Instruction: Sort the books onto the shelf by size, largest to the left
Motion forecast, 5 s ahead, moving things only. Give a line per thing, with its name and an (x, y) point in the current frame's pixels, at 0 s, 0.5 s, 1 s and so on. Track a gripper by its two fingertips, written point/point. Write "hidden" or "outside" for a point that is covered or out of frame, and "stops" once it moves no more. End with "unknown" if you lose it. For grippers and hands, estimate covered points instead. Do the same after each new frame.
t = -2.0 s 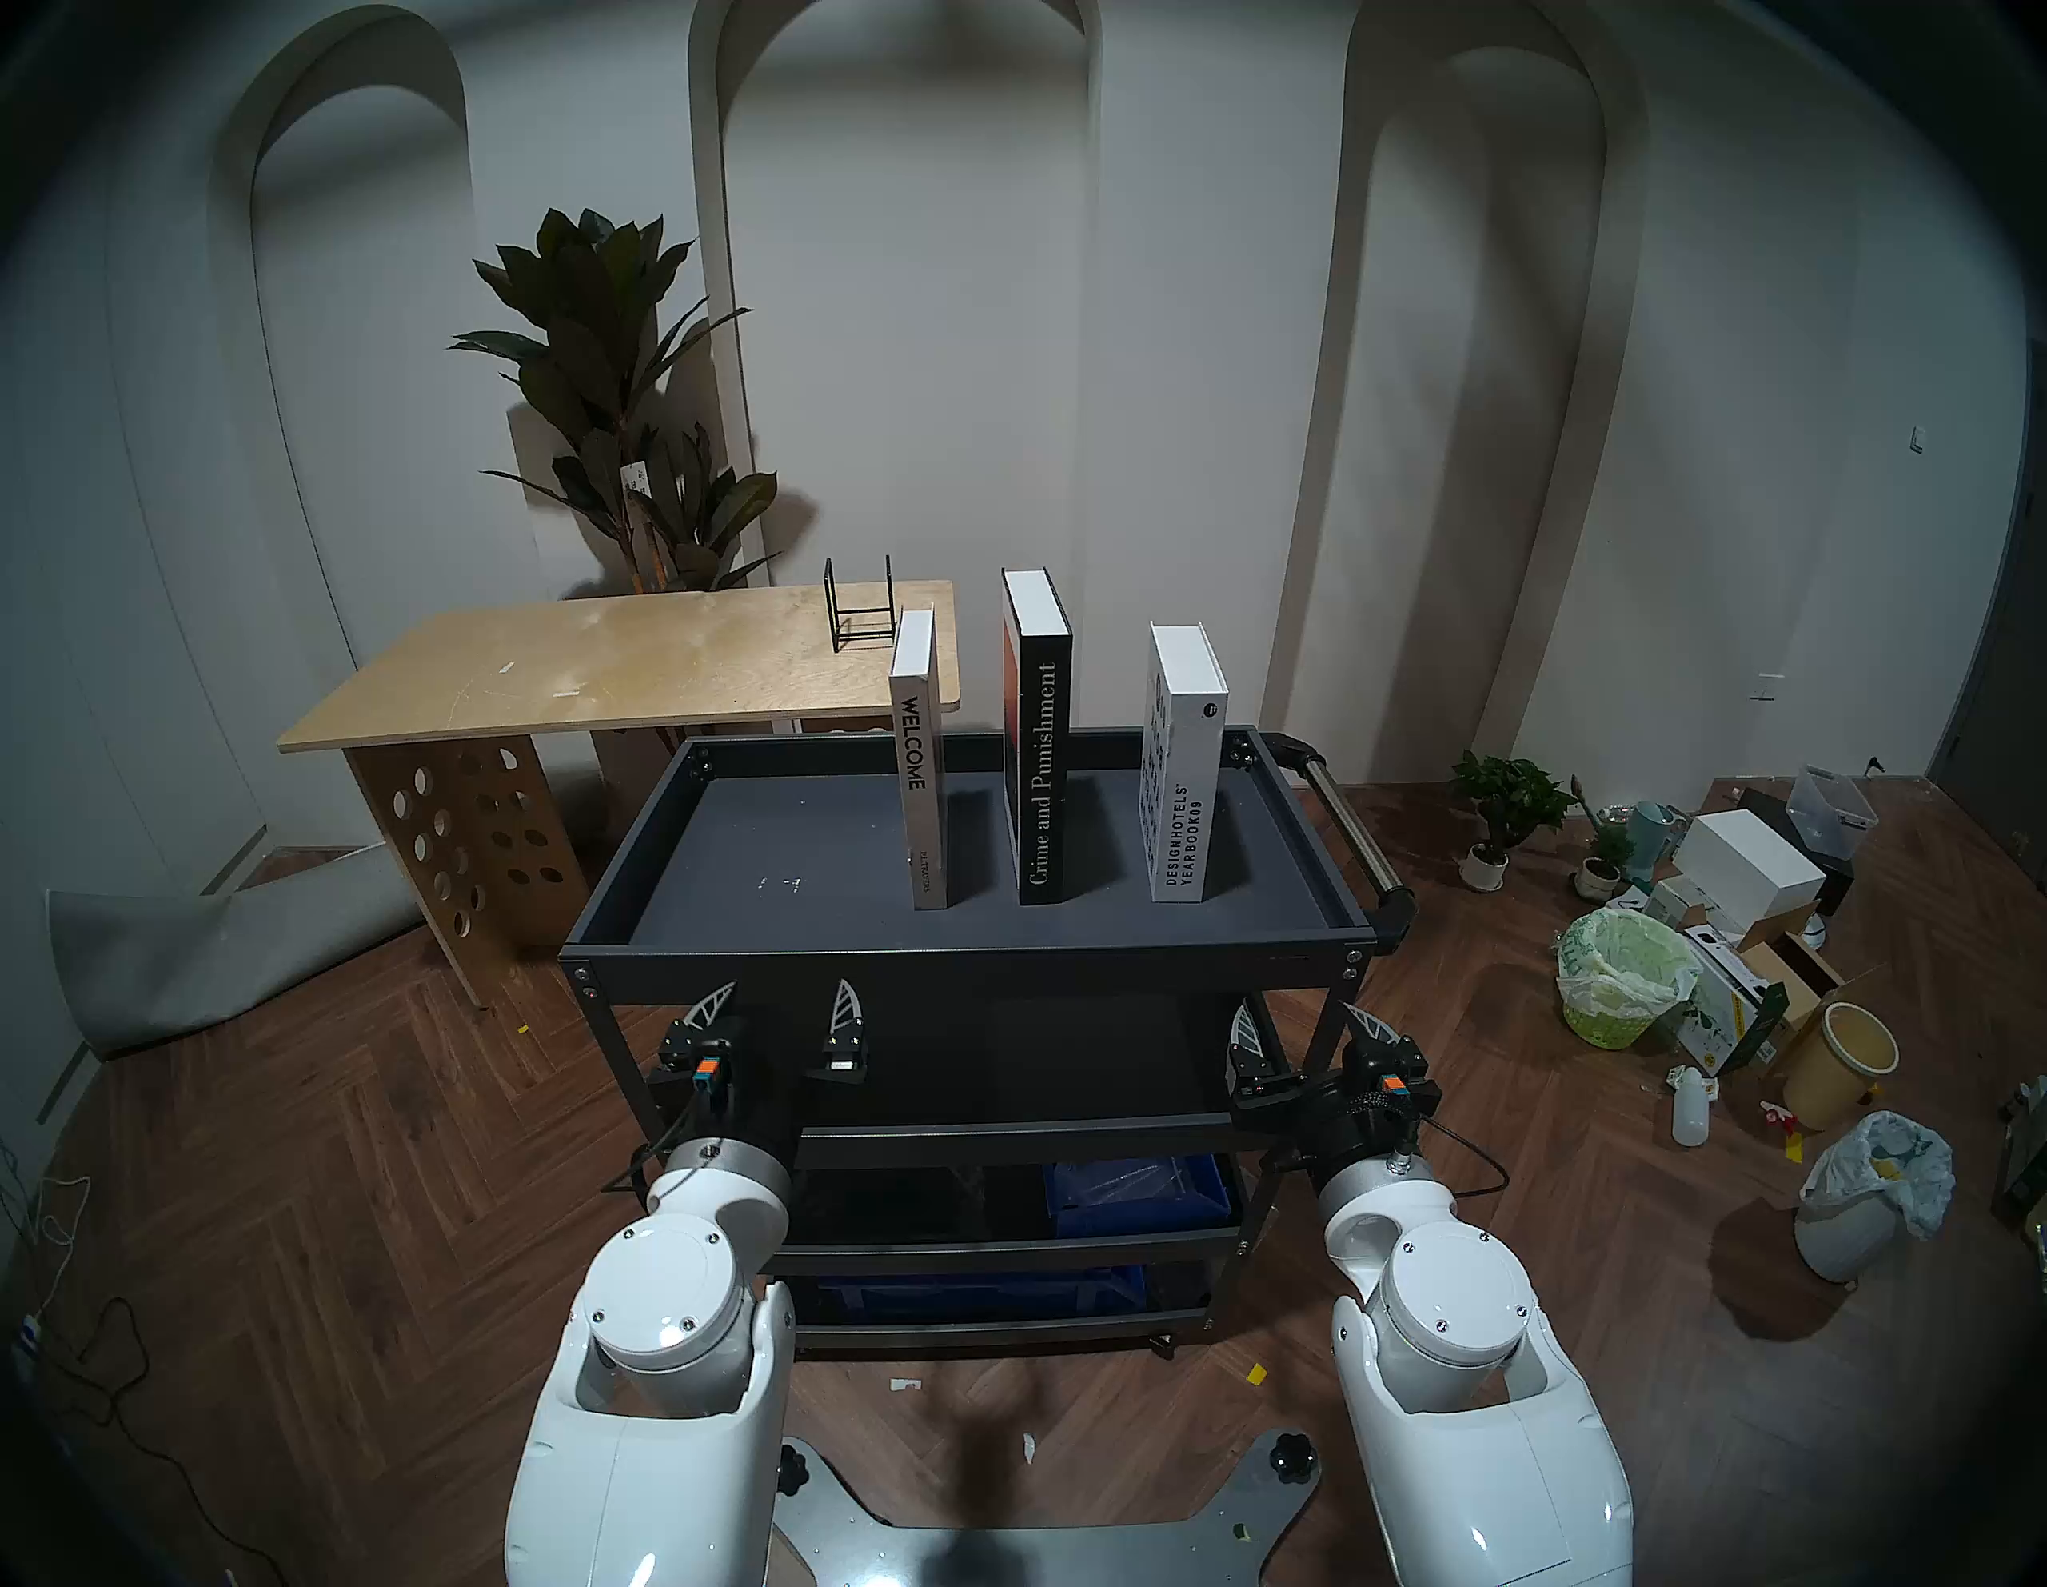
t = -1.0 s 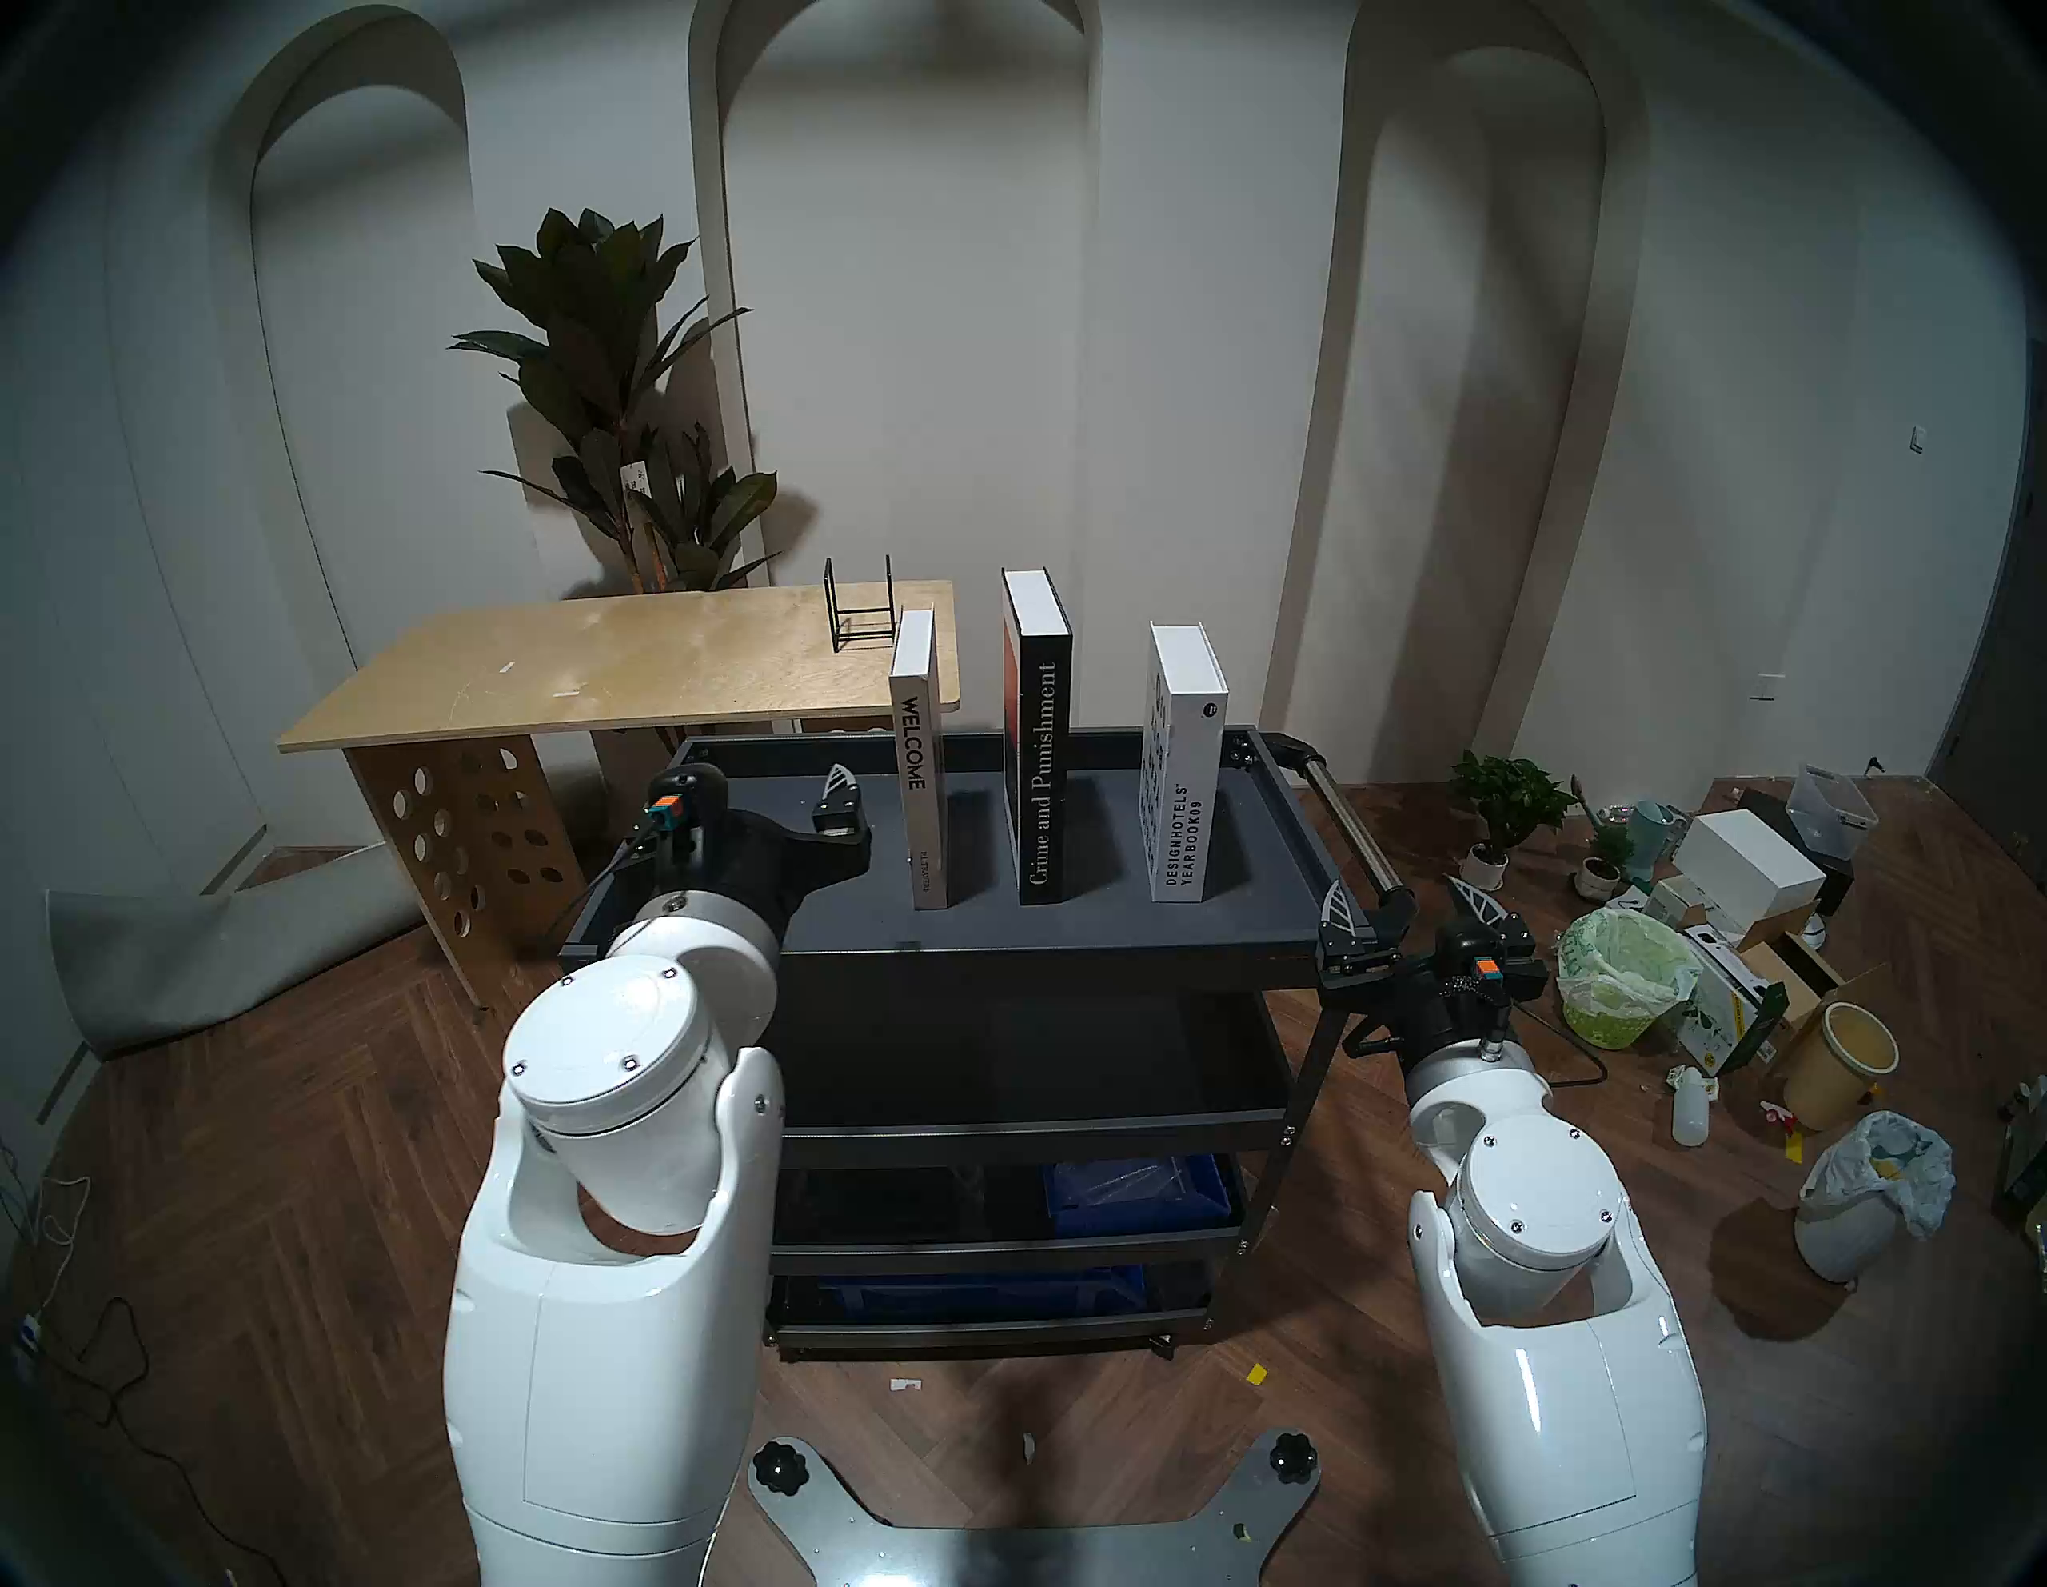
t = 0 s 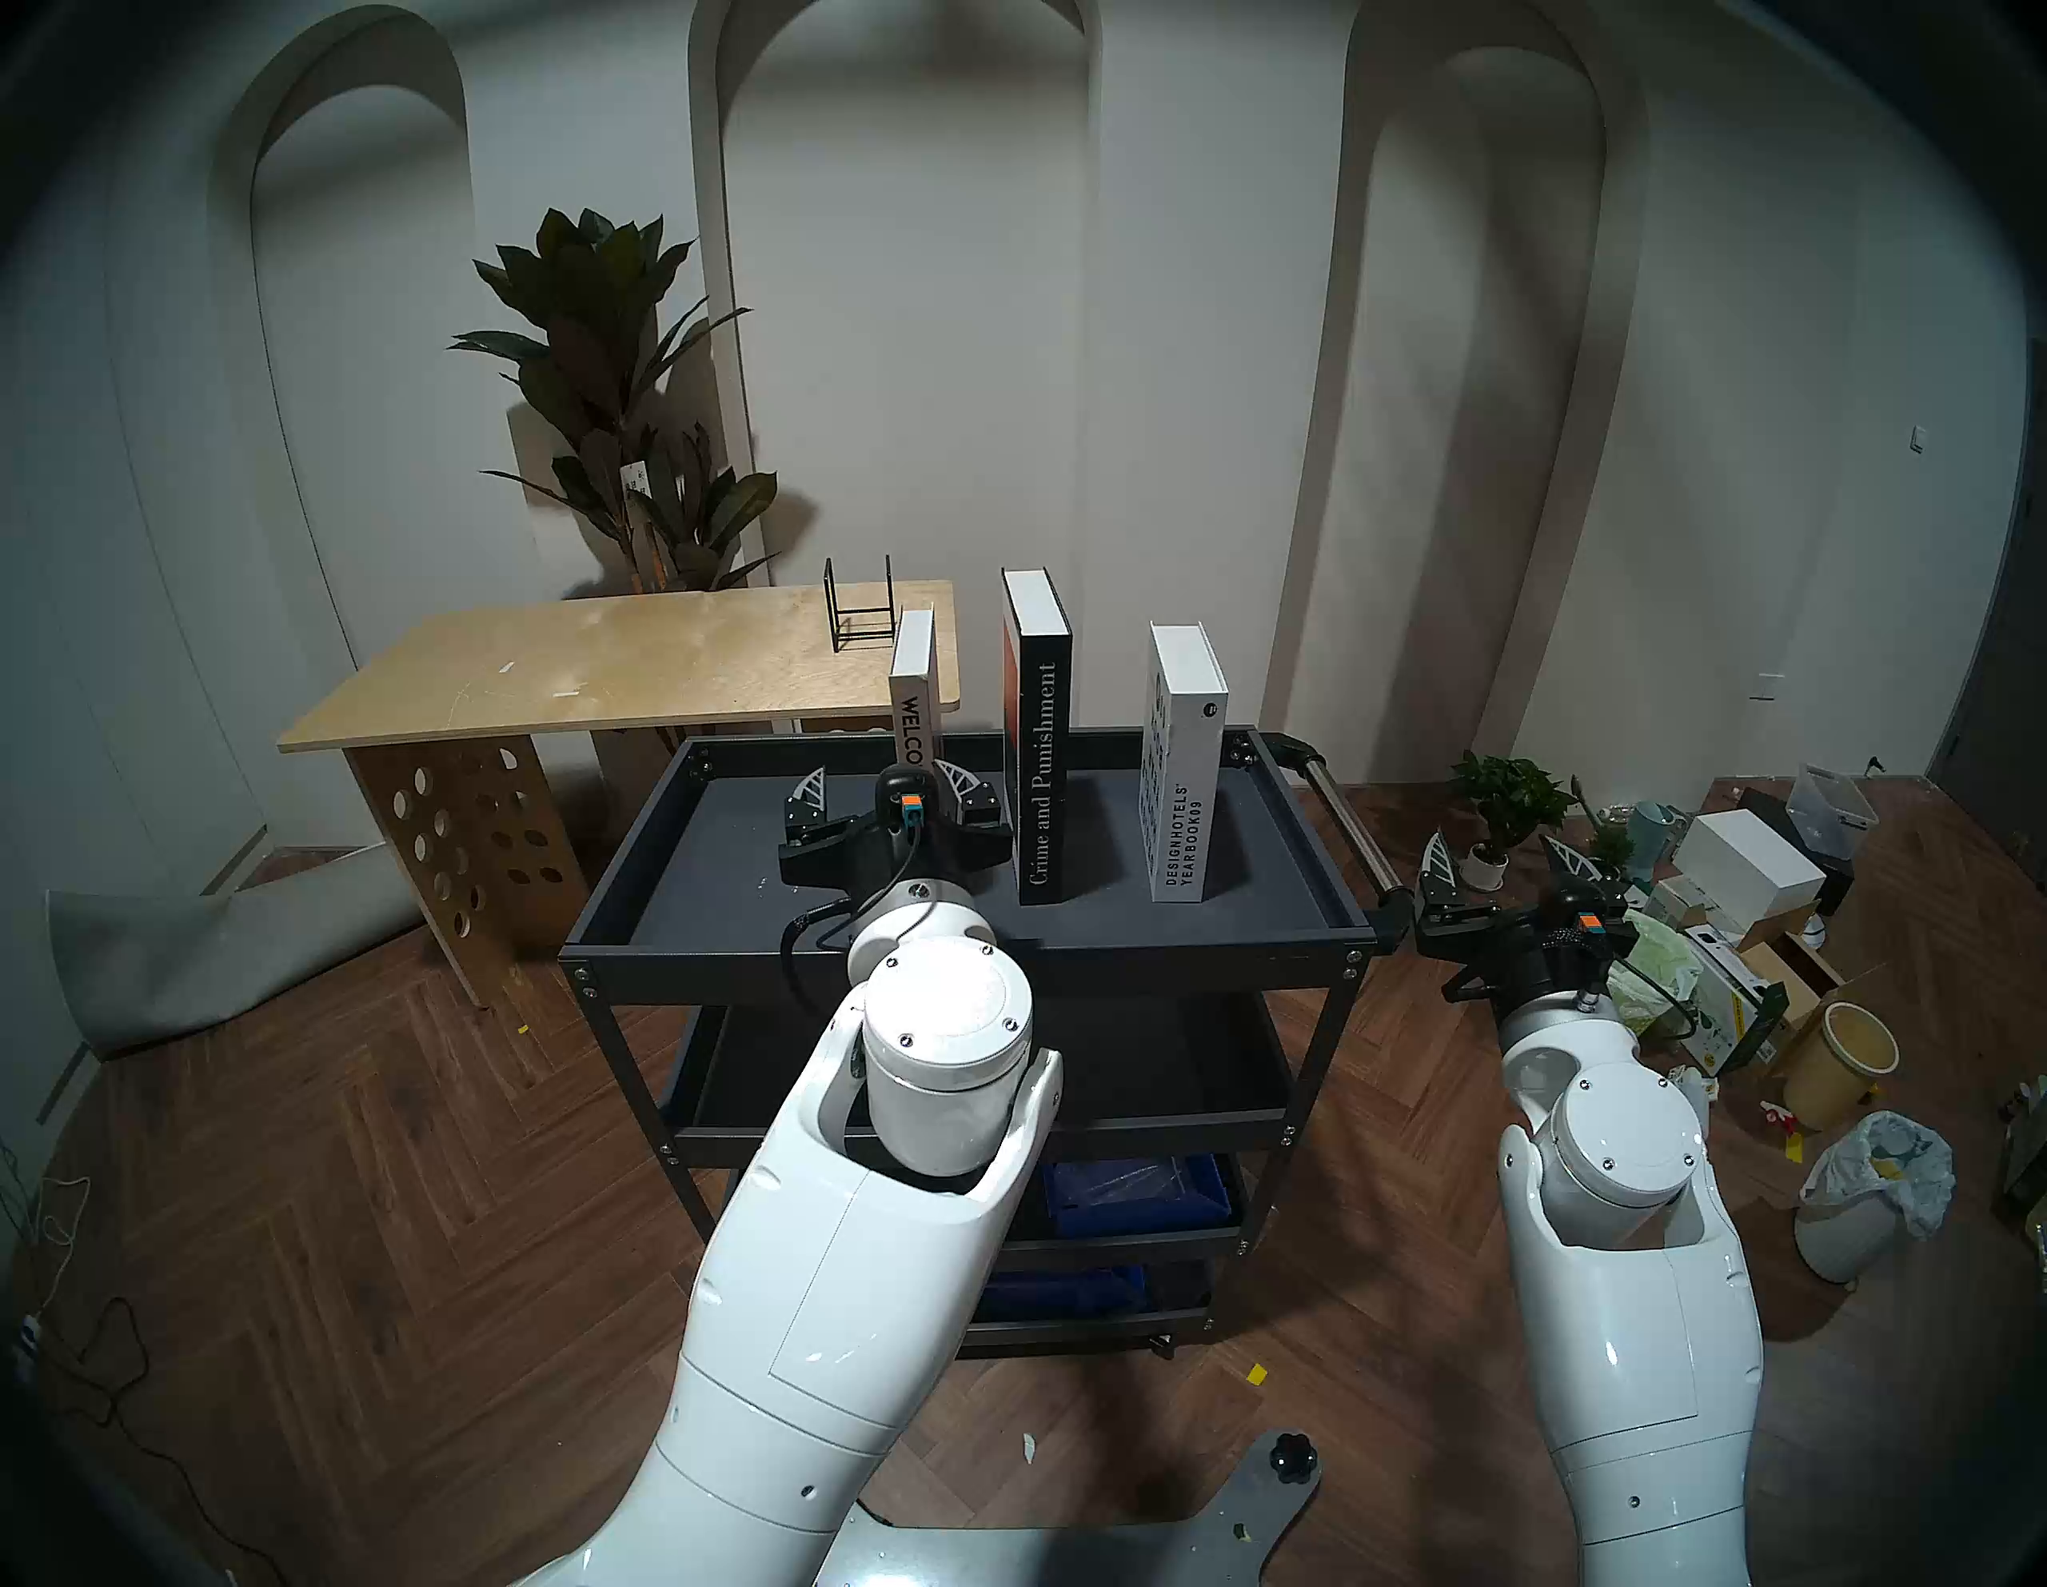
thin white WELCOME book: (918, 755) (918, 755) (918, 755) (918, 755) (918, 755) (904, 752) (881, 748) (860, 746) (843, 749) (826, 751) (825, 752)
robot's left gripper: (819, 773)/(926, 764) (835, 740)/(942, 721) (841, 737)/(944, 724) (848, 717)/(945, 705) (850, 707)/(945, 696) (866, 689)/(929, 682) (875, 686)/(904, 683) (818, 671)/(846, 669) (791, 672)/(820, 671) stops
robot's right gripper: (1525, 832)/(1424, 832) (1539, 831)/(1439, 829) (1524, 829)/(1423, 826) (1524, 829)/(1421, 824) (1527, 831)/(1423, 825) (1526, 832)/(1421, 826) (1519, 832)/(1414, 826) (1491, 827)/(1388, 822) (1464, 816)/(1360, 814) stops

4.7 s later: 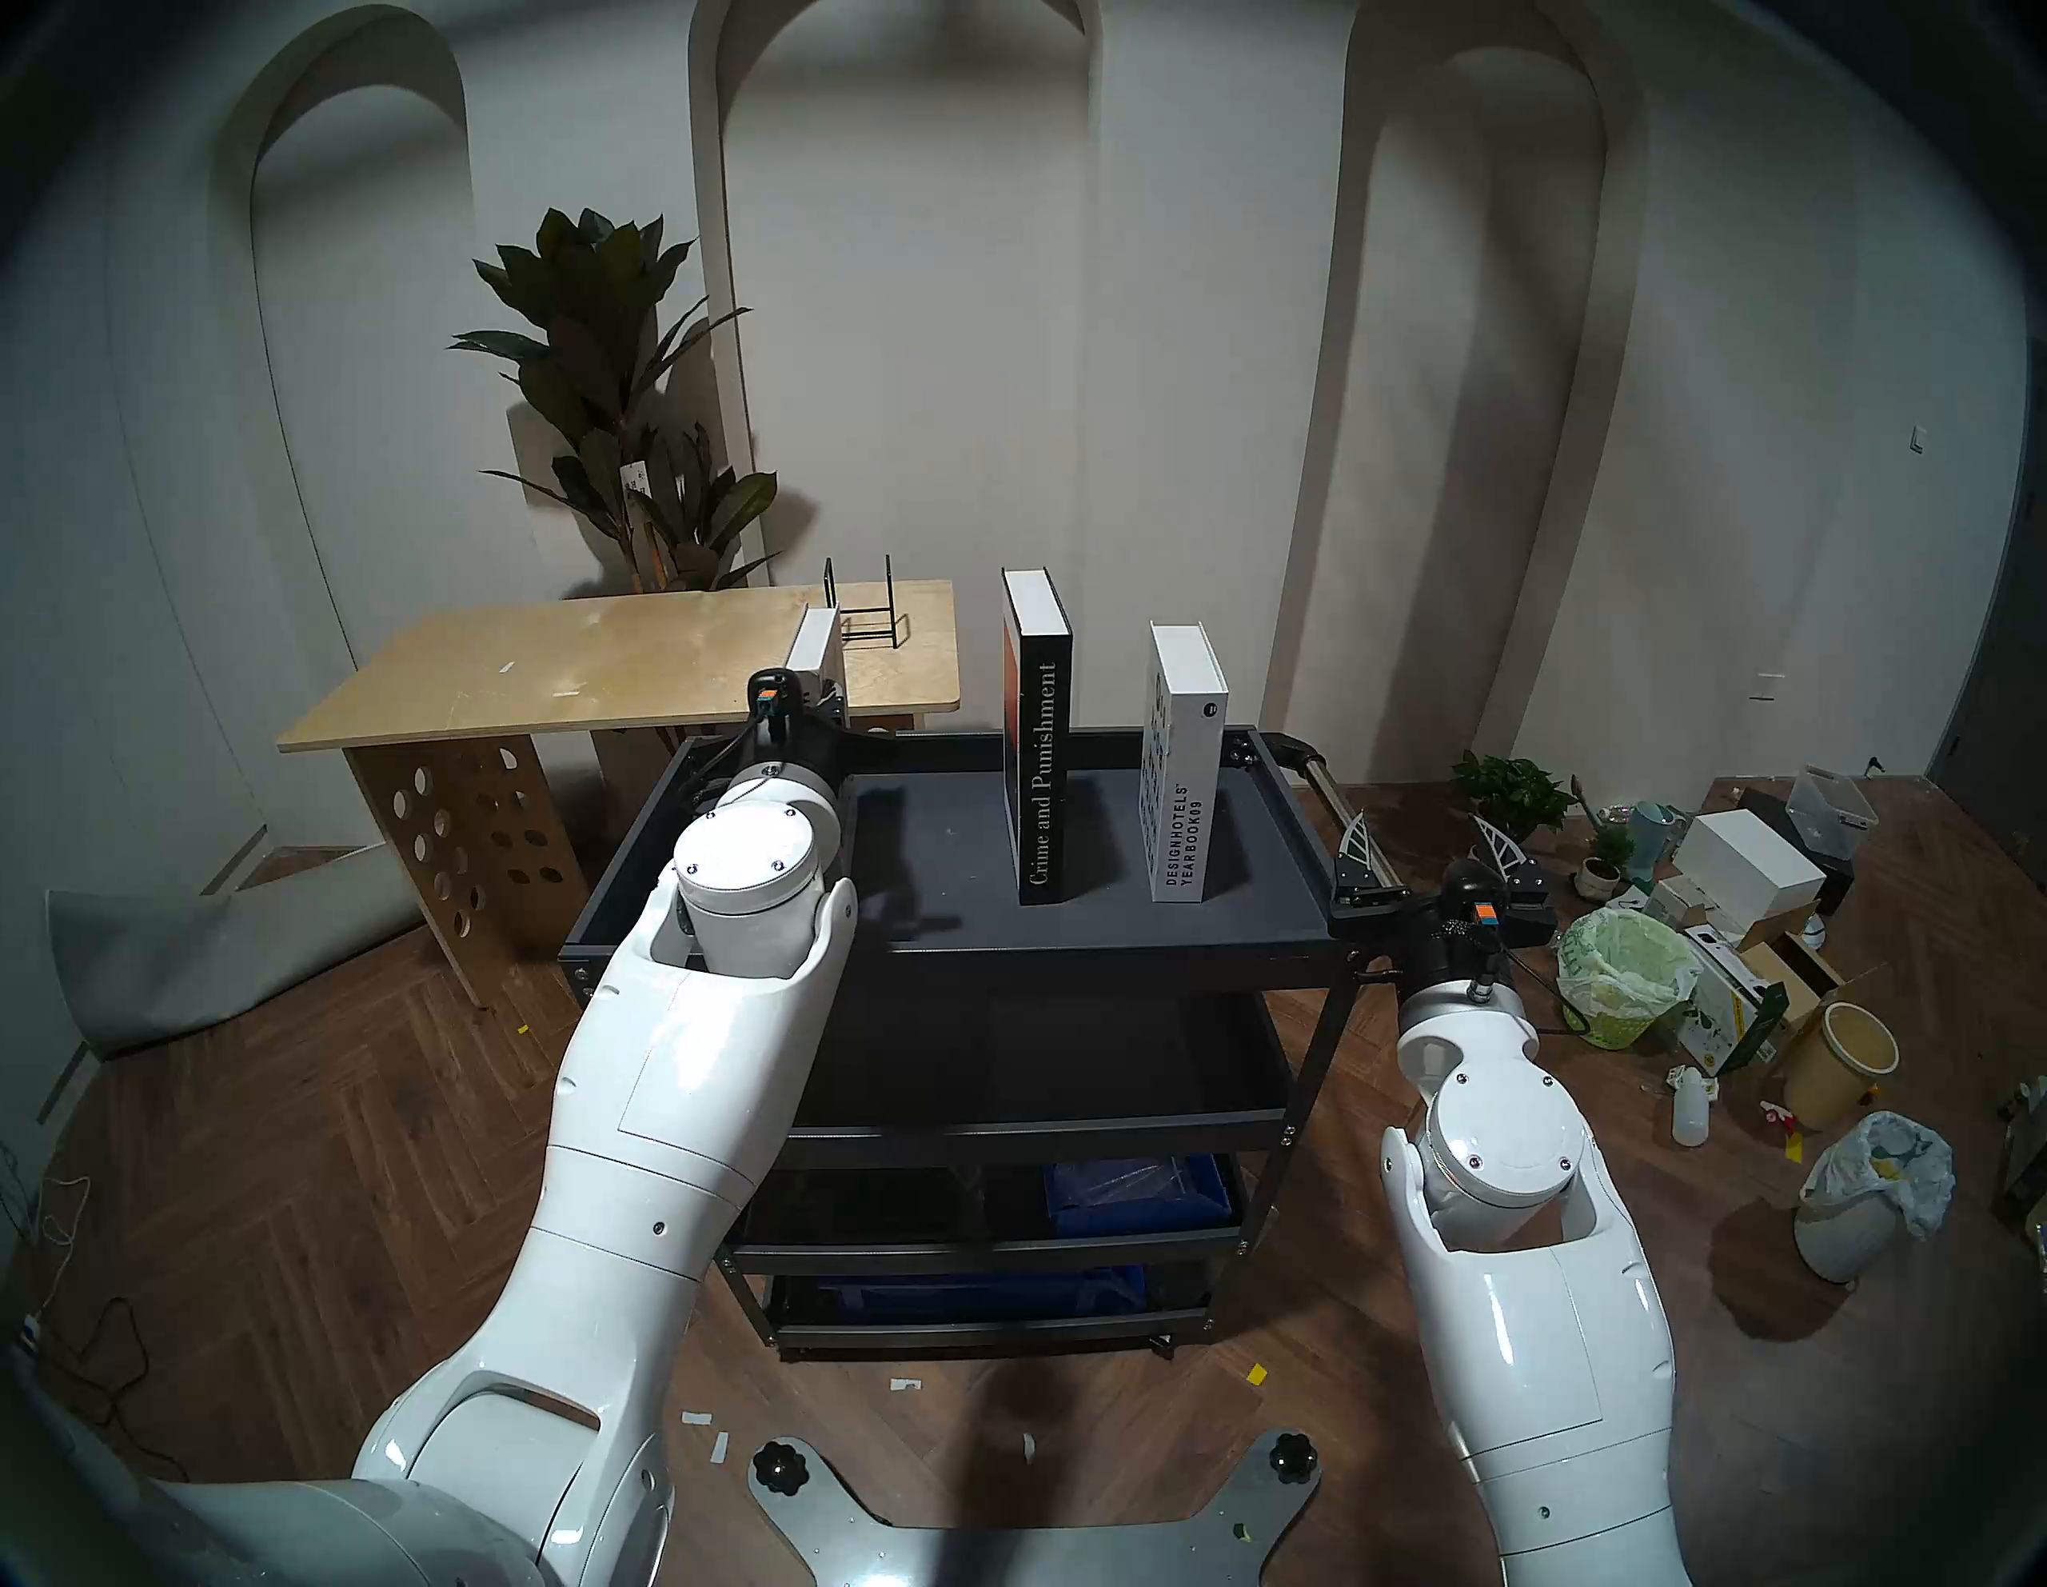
robot's left gripper: (787, 684)/(815, 683) (800, 685)/(828, 683) (798, 685)/(838, 682) (773, 687)/(865, 679) (737, 620)/(834, 602) (784, 543)/(890, 516) (884, 626)/(999, 608) (990, 685)/(1101, 685) (992, 673)/(1099, 672) (976, 671)/(1076, 669) (980, 660)/(1076, 658)
robot's right gripper: (1455, 813)/(1350, 812) (1454, 816)/(1350, 814) (1460, 817)/(1355, 814) (1458, 816)/(1354, 814) (1454, 815)/(1351, 813) (1451, 808)/(1348, 807) (1479, 801)/(1378, 799) (1537, 814)/(1436, 811) (1563, 835)/(1463, 831) stops

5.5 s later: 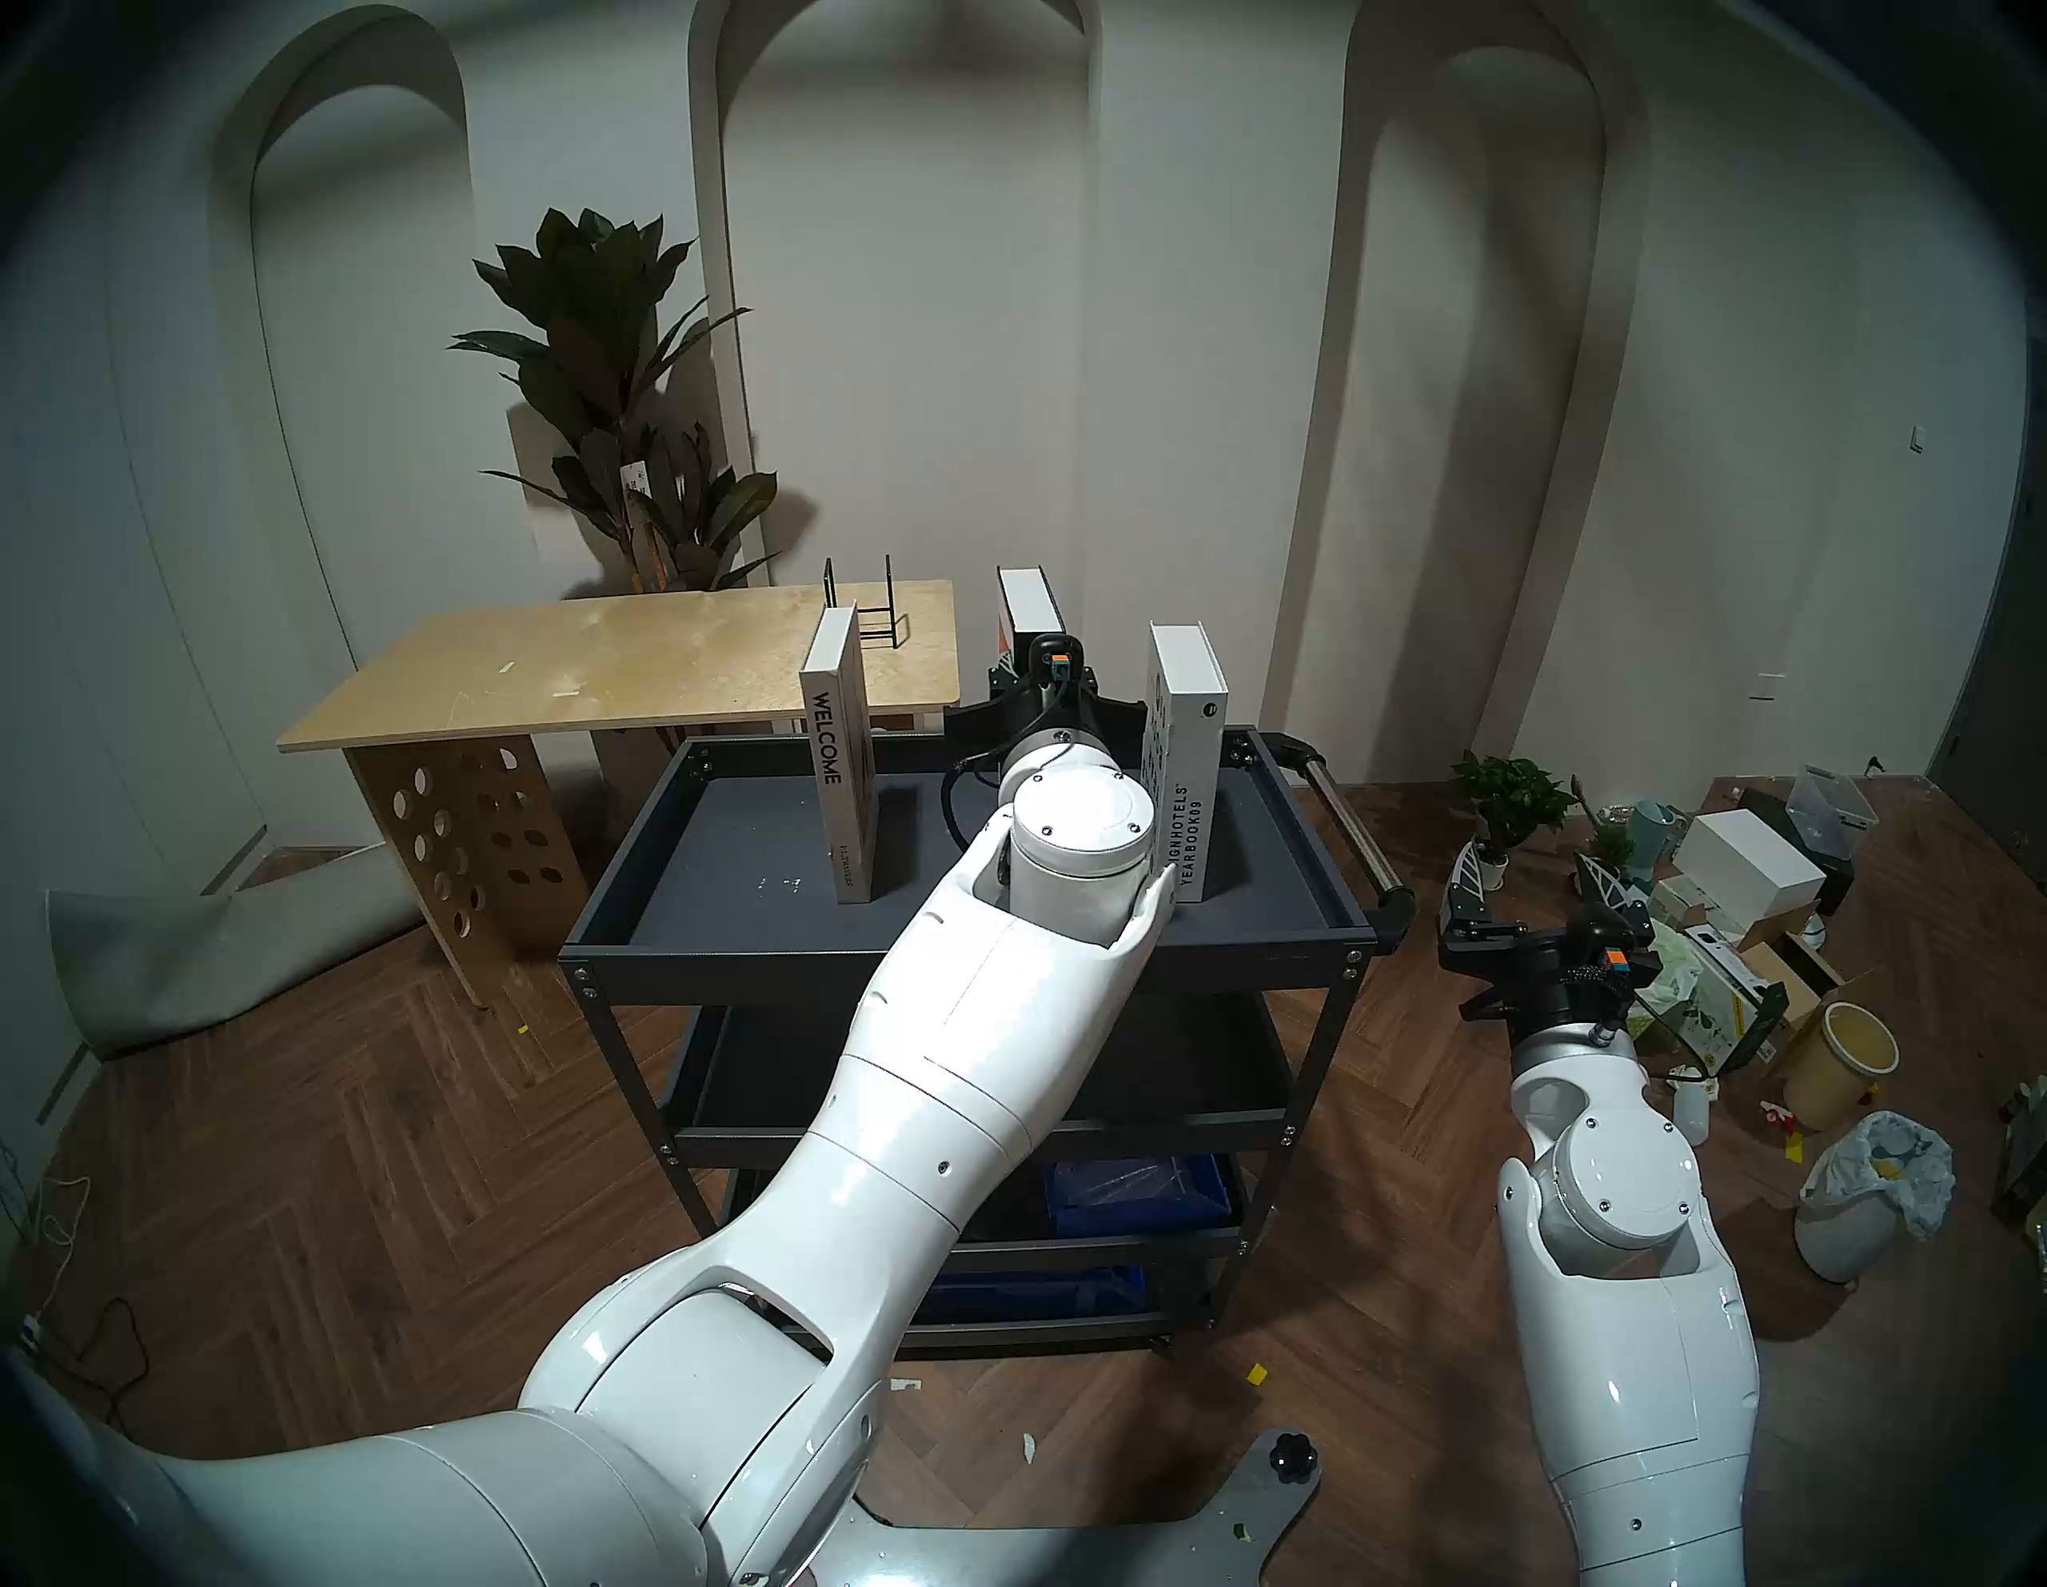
black Crime and Punishment book: (1030, 733) (1005, 637) (959, 483) (896, 368) (773, 372) (691, 493) (676, 614) (688, 665) (695, 690) (700, 712) (705, 730)
robot's left gripper: (986, 654)/(1064, 652) (983, 596)/(1023, 595) (929, 412)/(975, 408) (869, 276)/(923, 273) (734, 253)/(791, 255) (633, 373)/(682, 378) (619, 526)/(659, 528) (629, 565)/(666, 565) (651, 606)/(686, 605) (650, 636)/(685, 634) (653, 651)/(689, 649)
robot's right gripper: (1559, 848)/(1457, 840) (1546, 842)/(1444, 834) (1501, 834)/(1401, 828) (1452, 816)/(1354, 813) (1407, 800)/(1310, 801) (1384, 778)/(1285, 781) (1377, 774)/(1276, 778) (1400, 729)/(1297, 727) (1399, 714)/(1296, 712) stops

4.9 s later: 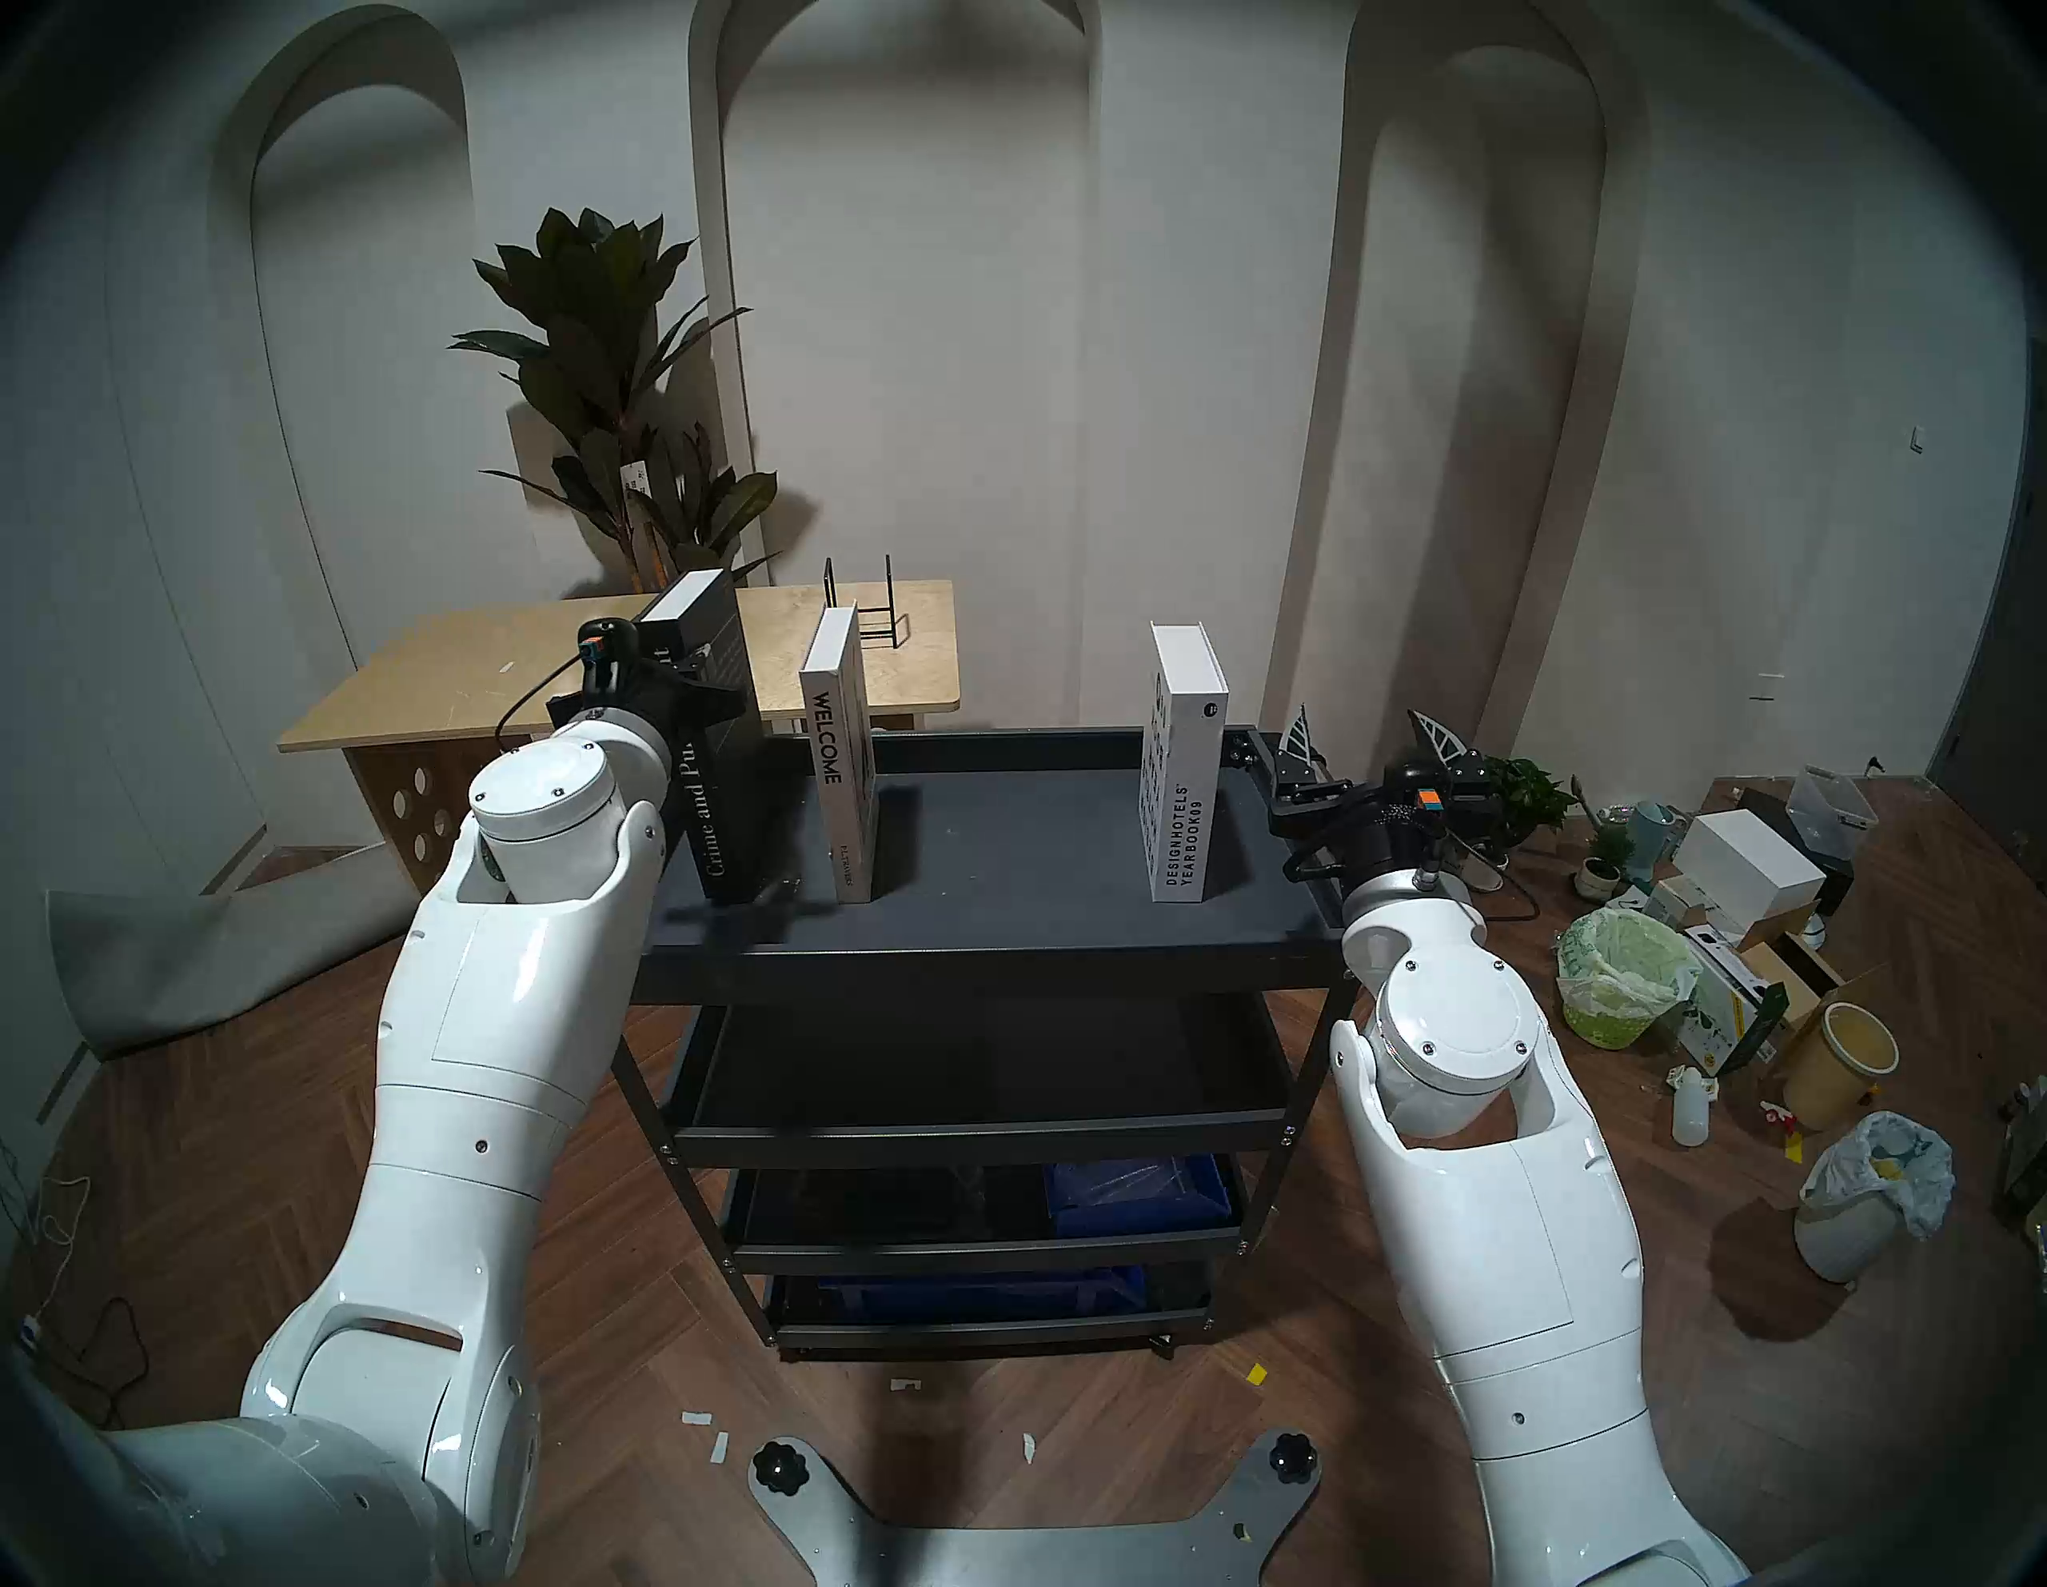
short thick white book: (1180, 758) (1180, 758) (1180, 758) (1180, 758) (1180, 758) (1180, 758) (1180, 758) (1180, 758) (1180, 758) (1187, 755) (1104, 733)
robot's left gripper: (651, 647)/(686, 644) (662, 661)/(698, 659) (659, 664)/(701, 662) (615, 638)/(710, 633) (490, 486)/(600, 474) (377, 482)/(494, 462) (359, 574)/(474, 554) (337, 605)/(450, 584) (337, 634)/(448, 612) (360, 649)/(469, 630) (343, 663)/(452, 642)
robot's right gripper: (1393, 710)/(1289, 711) (1404, 719)/(1299, 719) (1408, 720)/(1303, 720) (1407, 722)/(1302, 721) (1355, 720)/(1252, 722) (1271, 741)/(1174, 744) (1231, 726)/(1137, 726) (1213, 716)/(1120, 714) (1222, 706)/(1131, 702) (1206, 696)/(1158, 693) (1132, 673)/(1092, 672)

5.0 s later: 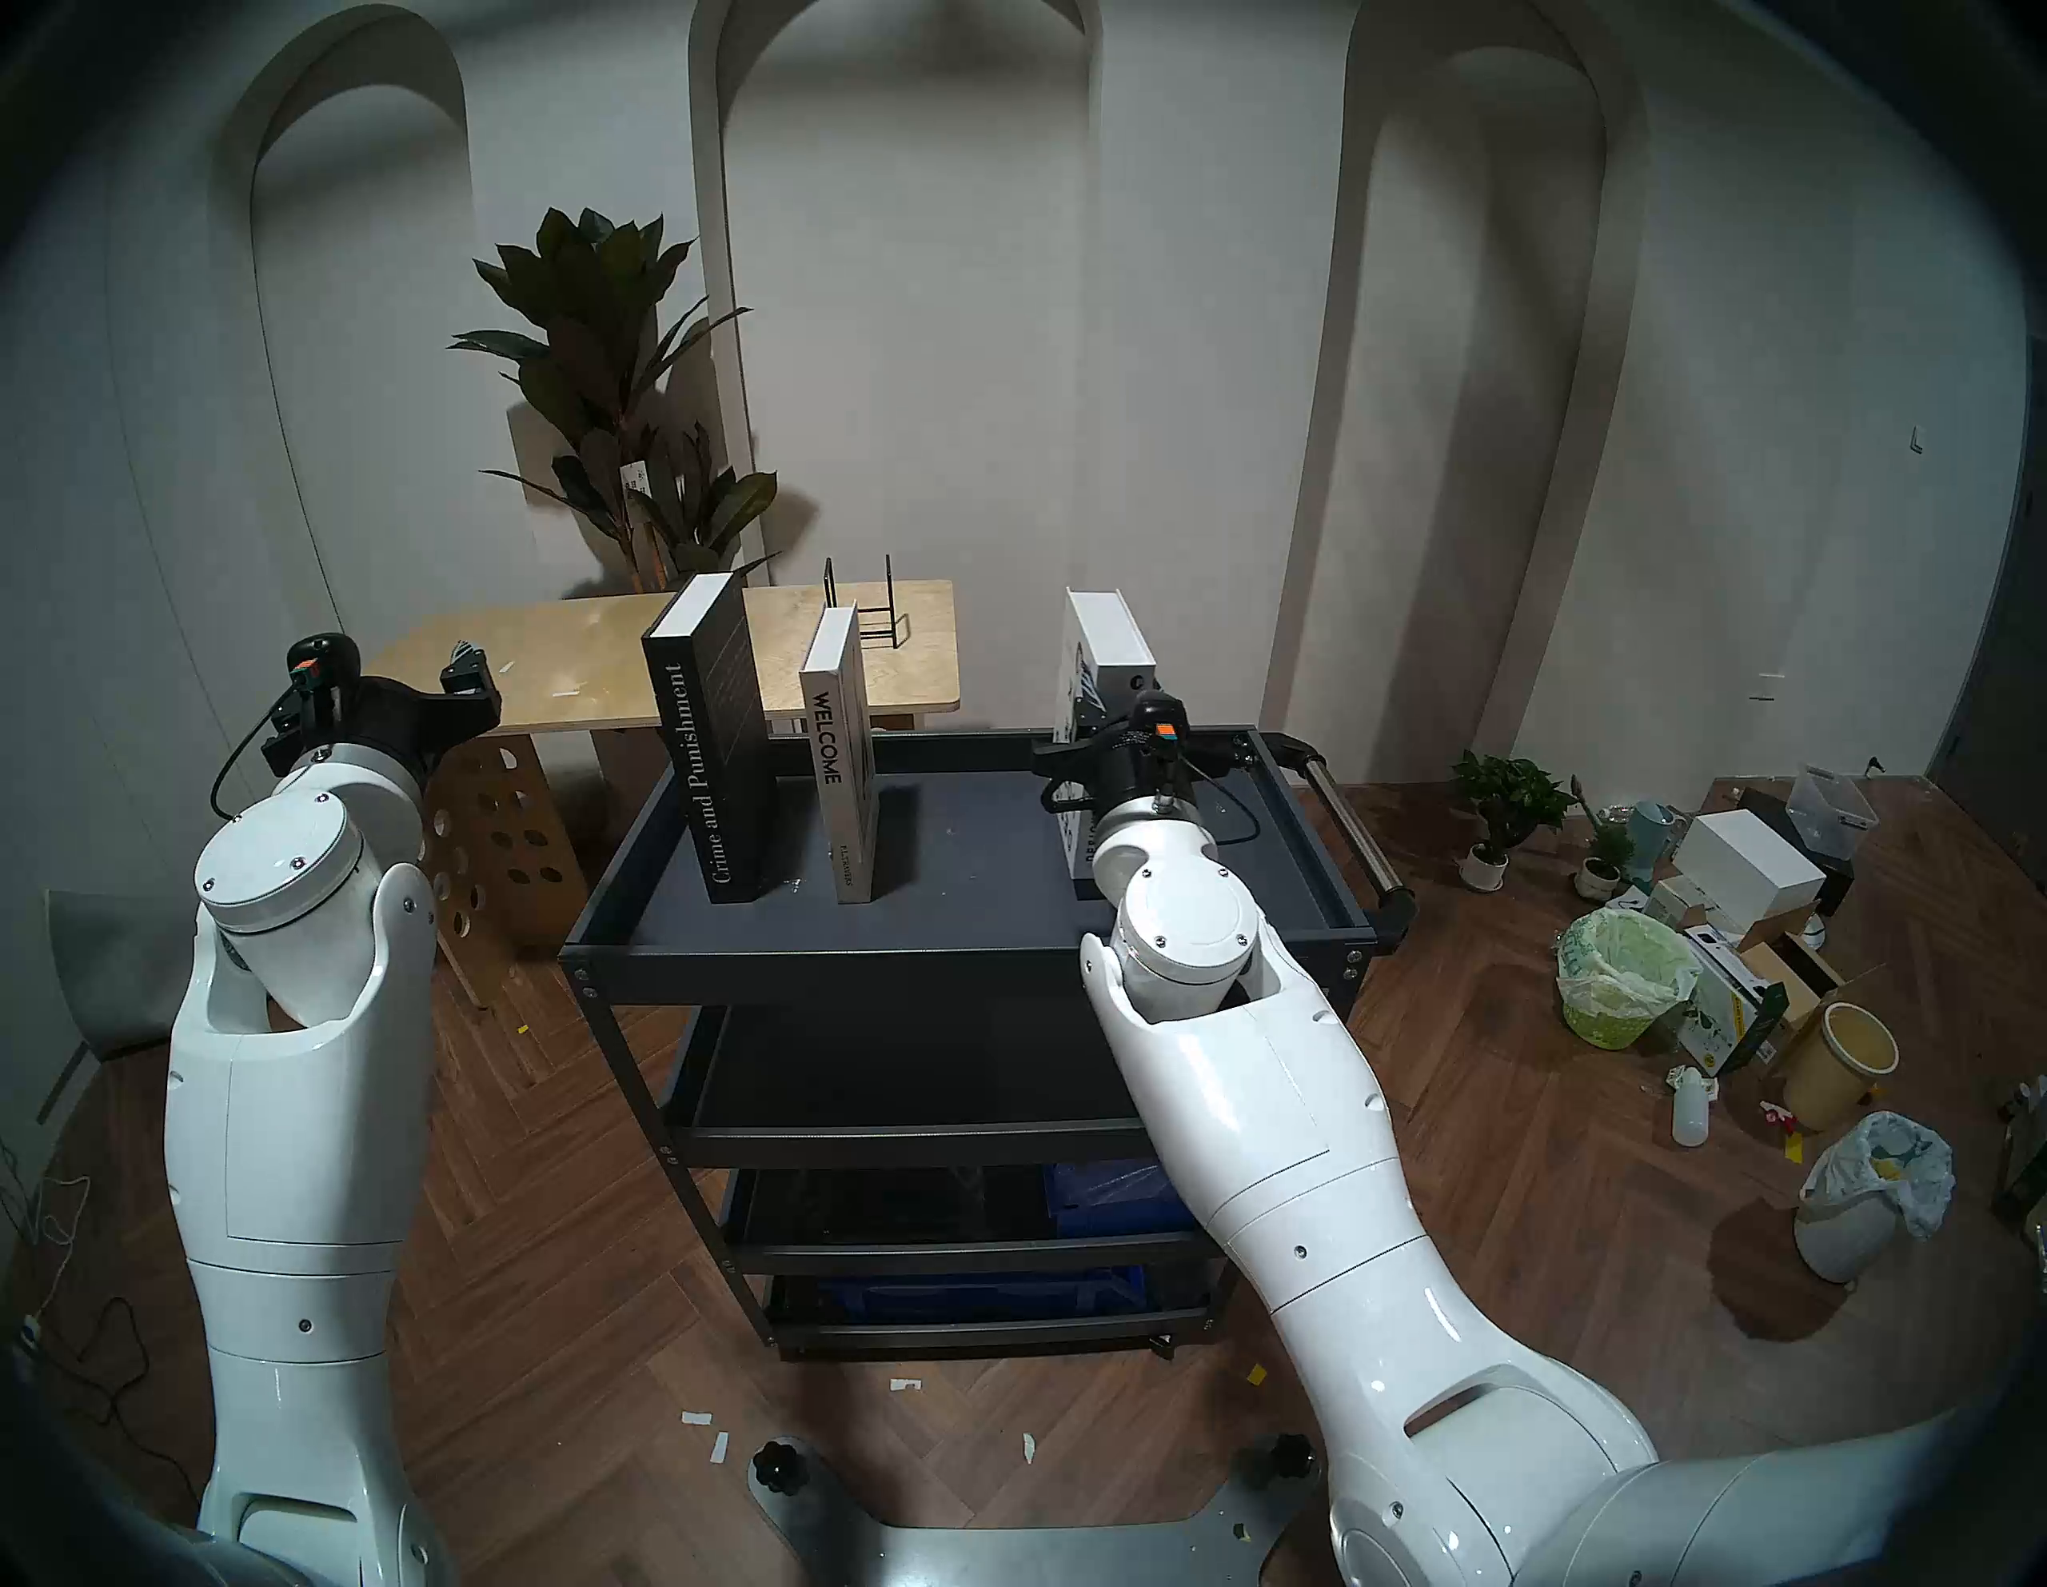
short thick white book: (1104, 733) (1033, 742) (1004, 726) (982, 730) (978, 738) stops
robot's left gripper: (343, 663)/(452, 642) (304, 699)/(411, 673) (294, 715)/(401, 688) (298, 731)/(402, 703) (292, 738)/(395, 710) (305, 742)/(408, 715) (306, 744)/(408, 717) (311, 737)/(414, 711) (356, 714)/(462, 695) (403, 697)/(513, 687) (422, 712)/(532, 709)
robot's right gripper: (1132, 673)/(1092, 672) (1048, 679)/(1009, 680) (1013, 658)/(974, 658) (988, 665)/(948, 665) (980, 681)/(941, 681) (977, 686)/(938, 686) (972, 687)/(926, 687) (1011, 641)/(915, 631) (1166, 538)/(1067, 512) (1344, 621)/(1251, 602) (1352, 653)/(1259, 651)

